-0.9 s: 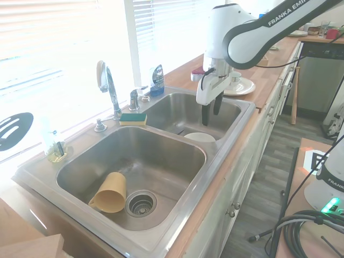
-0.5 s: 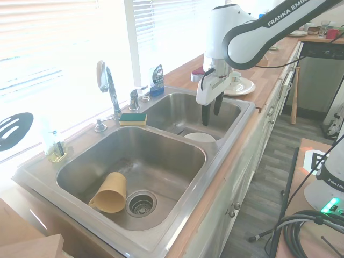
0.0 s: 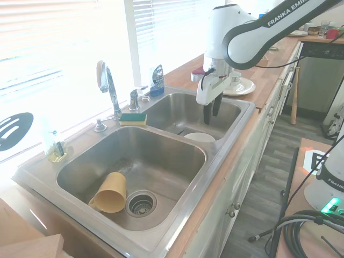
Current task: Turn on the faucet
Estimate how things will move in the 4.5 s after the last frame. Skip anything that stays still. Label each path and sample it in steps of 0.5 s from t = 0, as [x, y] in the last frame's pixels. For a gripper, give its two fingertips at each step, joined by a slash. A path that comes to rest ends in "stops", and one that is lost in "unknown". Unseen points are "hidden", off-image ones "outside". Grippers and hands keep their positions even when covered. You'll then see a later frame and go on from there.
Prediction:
gripper: [216, 116]/[209, 124] [215, 117]/[210, 122] [194, 114]/[193, 115] [168, 110]/[168, 110] [156, 106]/[156, 106] [143, 96]/[143, 96] [139, 89]/[139, 89] [139, 87]/[139, 87] [140, 87]/[140, 87] [152, 101]/[152, 101]

